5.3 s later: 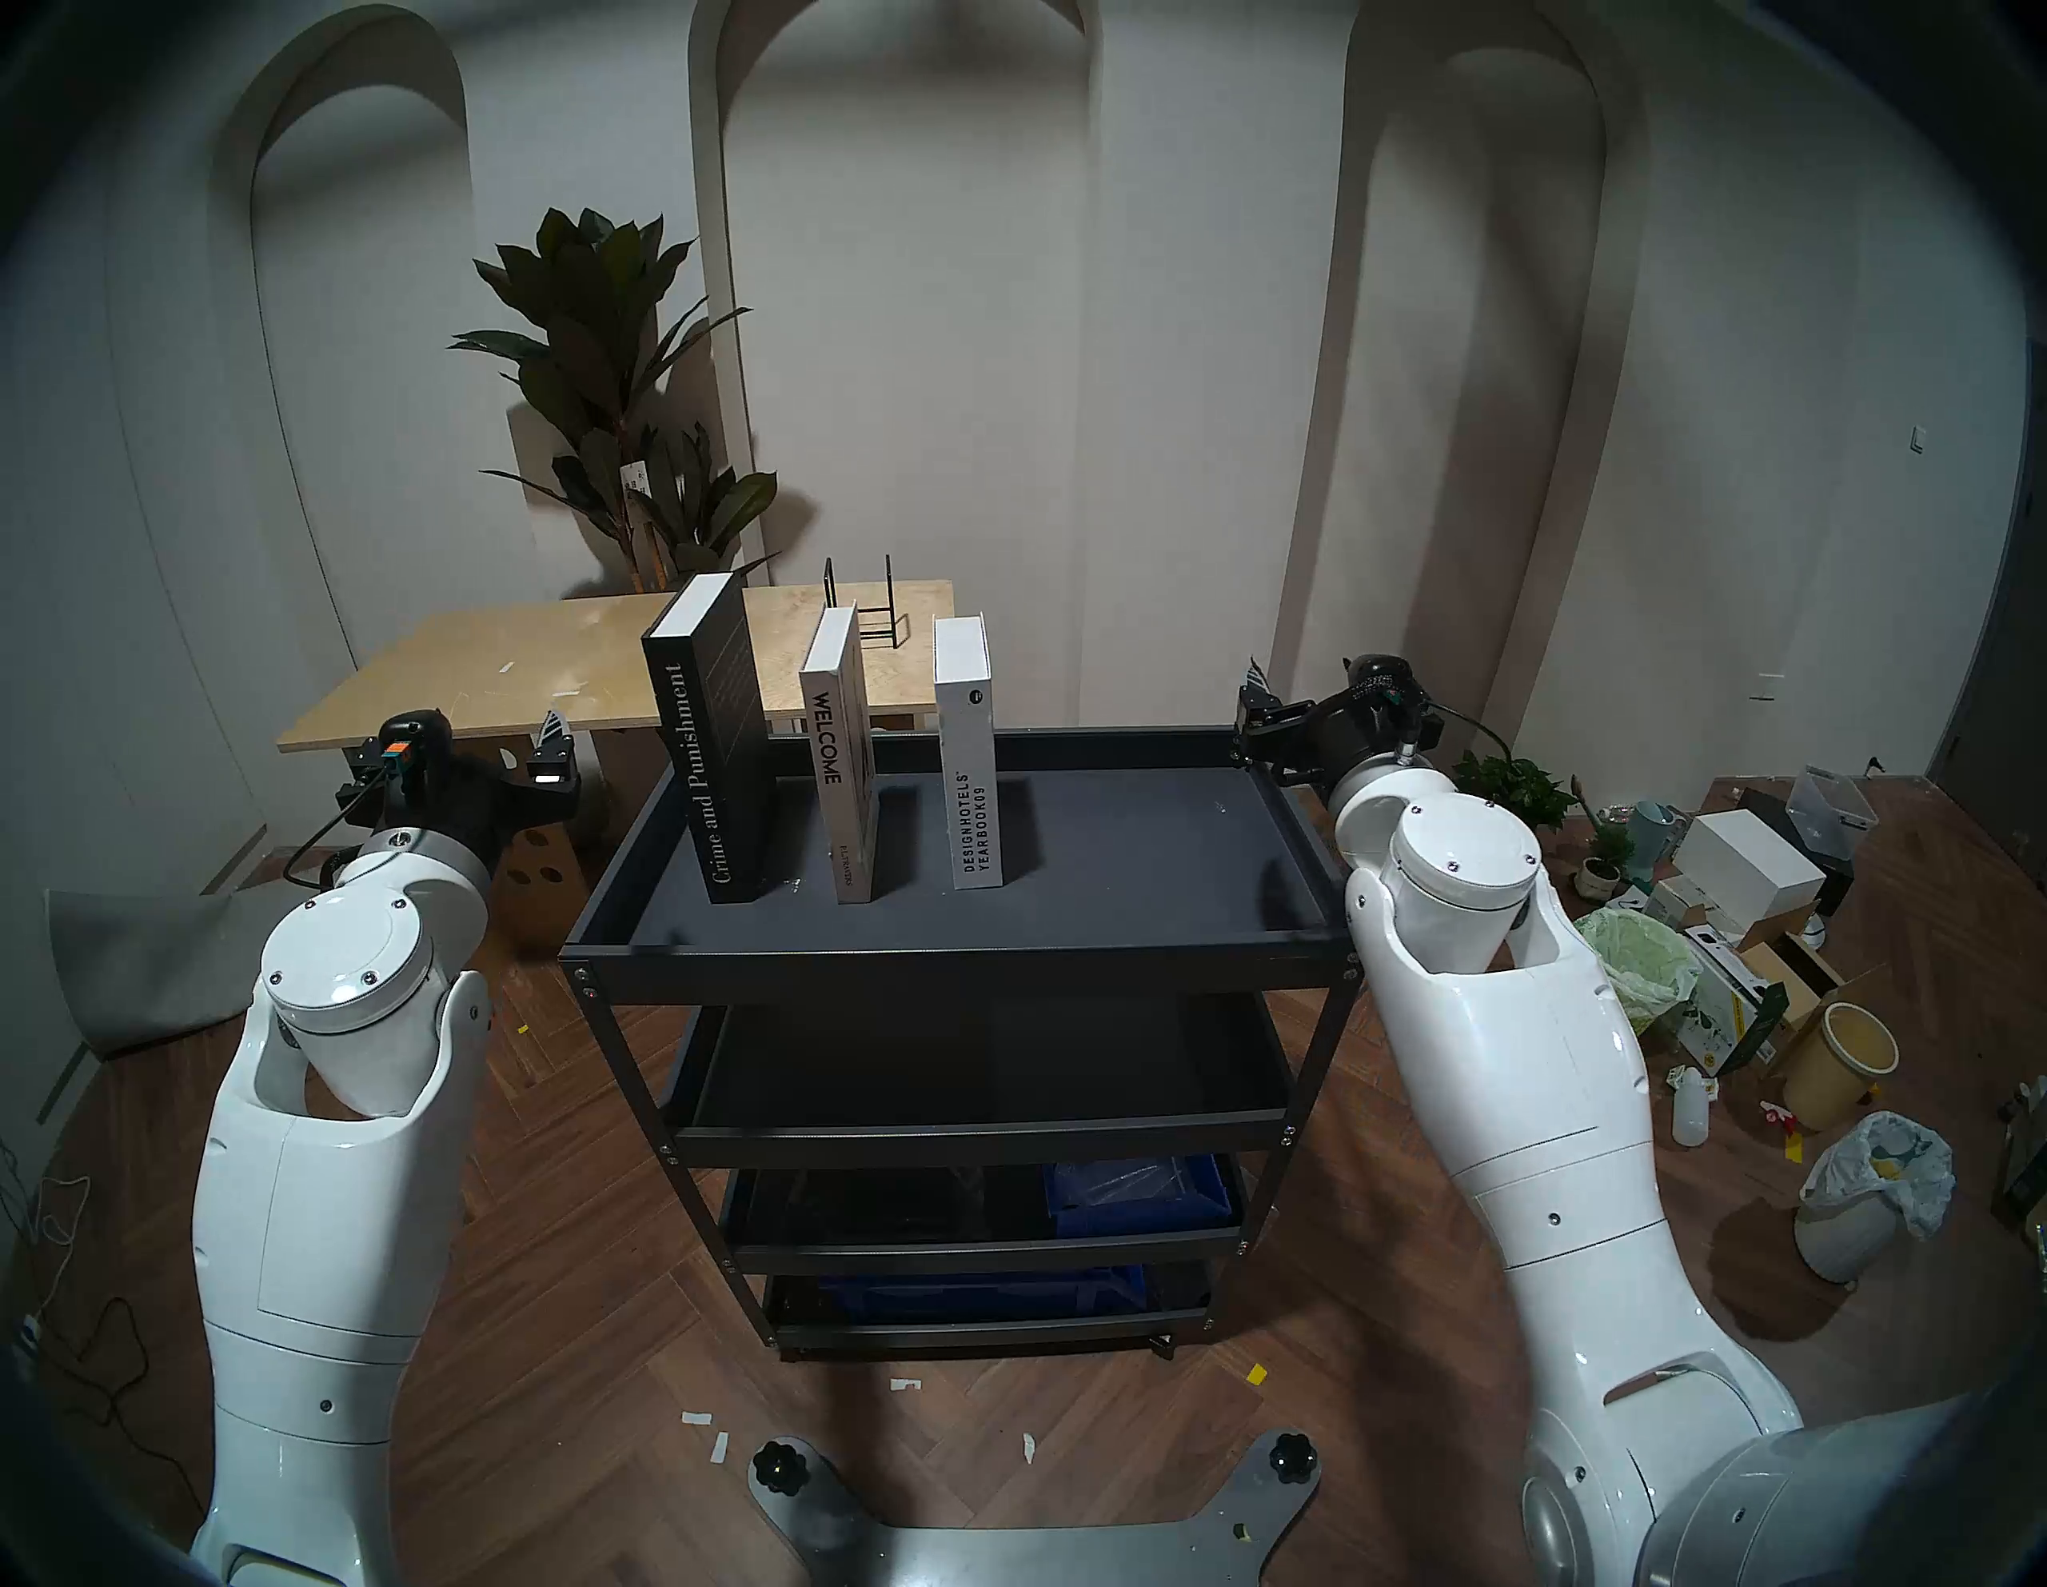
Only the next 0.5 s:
robot's right gripper: (1327, 662)/(1237, 667) (1302, 700)/(1220, 715)

